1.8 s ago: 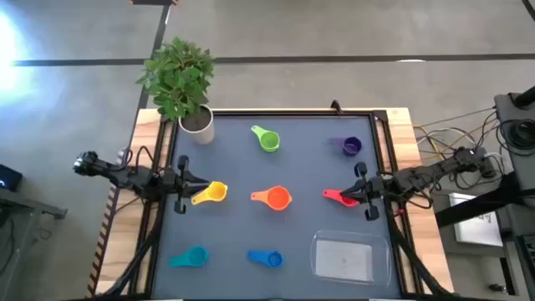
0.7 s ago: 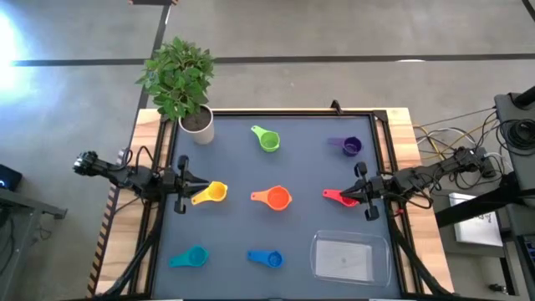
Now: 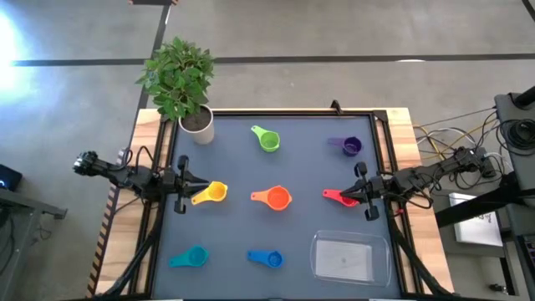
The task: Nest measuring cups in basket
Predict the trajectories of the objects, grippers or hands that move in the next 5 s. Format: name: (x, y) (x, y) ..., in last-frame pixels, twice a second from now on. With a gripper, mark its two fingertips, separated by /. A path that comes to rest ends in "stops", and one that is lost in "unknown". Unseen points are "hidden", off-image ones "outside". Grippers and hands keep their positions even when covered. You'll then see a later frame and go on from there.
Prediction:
yellow measuring cup: (211, 192) (211, 192) (211, 192) (211, 192) (211, 192) (211, 192) (211, 192) (211, 192) (216, 194) (243, 197) (273, 199)
robot's left gripper: (209, 183)/(209, 185) (209, 183)/(209, 185) (209, 183)/(209, 185) (209, 183)/(209, 185) (208, 182)/(208, 184) (206, 168)/(206, 170) (208, 175)/(212, 183) (202, 181)/(210, 190) (211, 188)/(212, 190) (246, 183)/(246, 183) (279, 189)/(279, 189)

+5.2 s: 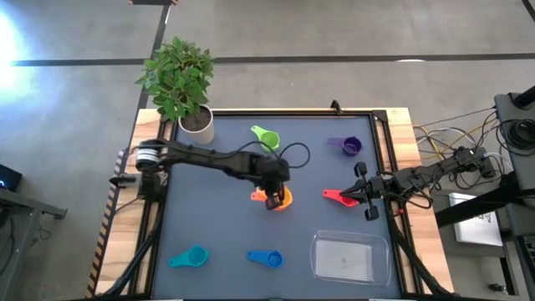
robot's left gripper: (280, 189)/(280, 189) (276, 187)/(278, 191) (277, 183)/(280, 191) (267, 186)/(269, 195) (260, 185)/(261, 195) (262, 184)/(262, 199) (260, 188)/(260, 199) (261, 190)/(261, 199) stops

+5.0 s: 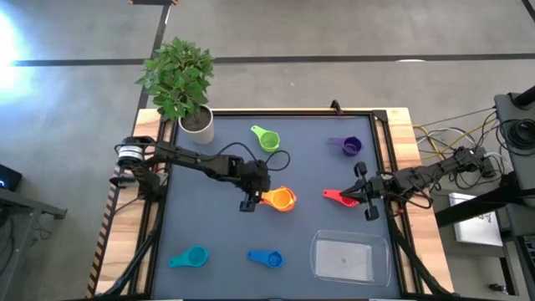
yellow measuring cup: (278, 198) (278, 202) (277, 215) (278, 210) (278, 206) (279, 206) (275, 203) (245, 191) (210, 193) stops
orange measuring cup: (278, 200) (295, 194) stops
robot's left gripper: (265, 190)/(263, 200) (264, 192)/(264, 196) (268, 193)/(268, 194) (268, 196)/(267, 207) (268, 199)/(268, 213) (270, 200)/(270, 211) (260, 201)/(260, 207) (232, 192)/(234, 199) (198, 201)/(202, 206) (208, 189)/(214, 200) (260, 184)/(260, 197)

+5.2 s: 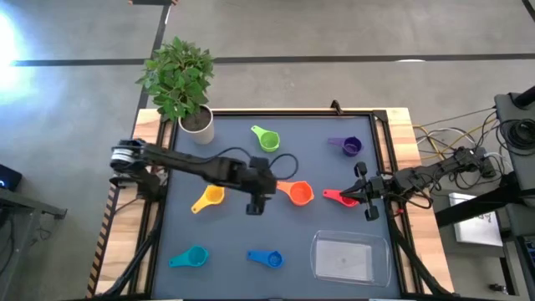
orange measuring cup: (296, 192) (295, 196) (294, 199) (293, 202) (298, 211) (298, 211) (298, 211) (298, 211) (295, 206) (288, 198) (280, 196)
robot's left gripper: (272, 184)/(271, 197) (287, 178)/(284, 193) (287, 178)/(284, 190) (281, 182)/(281, 186) (279, 182)/(278, 185) (297, 187)/(296, 194) (307, 201)/(304, 211) (308, 208)/(306, 213) (302, 202)/(301, 206) (295, 194)/(295, 199) (281, 186)/(281, 190)

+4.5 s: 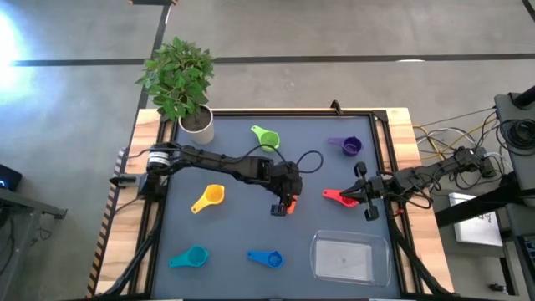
orange measuring cup: (288, 198) (280, 196) (272, 193) (264, 191) (257, 190) (261, 190) (255, 176) (248, 180) stops
robot's left gripper: (295, 194)/(295, 199) (281, 186)/(281, 190) (273, 185)/(274, 189) (269, 186)/(270, 189) (260, 185)/(261, 188) (269, 186)/(270, 191) (264, 171)/(267, 181) (265, 166)/(266, 176) (259, 162)/(258, 173) (260, 167)/(253, 175) (261, 171)/(254, 177)

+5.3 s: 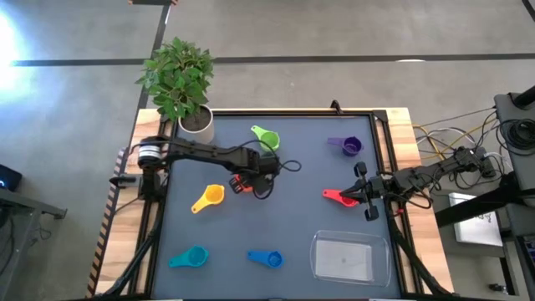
orange measuring cup: (248, 180) (254, 181) (260, 181) (261, 181) (261, 181) (261, 181) (261, 181) (261, 181) (261, 181) (261, 181) hidden
green measuring cup: (267, 139) (267, 139) (267, 139) (267, 139) (267, 139) (267, 139) (265, 143) (264, 148) (262, 153) (259, 171) hidden
robot's left gripper: (261, 174)/(254, 179) (267, 173)/(267, 174) (269, 171)/(269, 171) (271, 153)/(271, 153) (263, 145)/(263, 145) (262, 139)/(262, 146) (264, 140)/(264, 148) (268, 144)/(268, 144) (267, 159)/(267, 159) (265, 182)/(265, 182) (260, 191)/(260, 191)

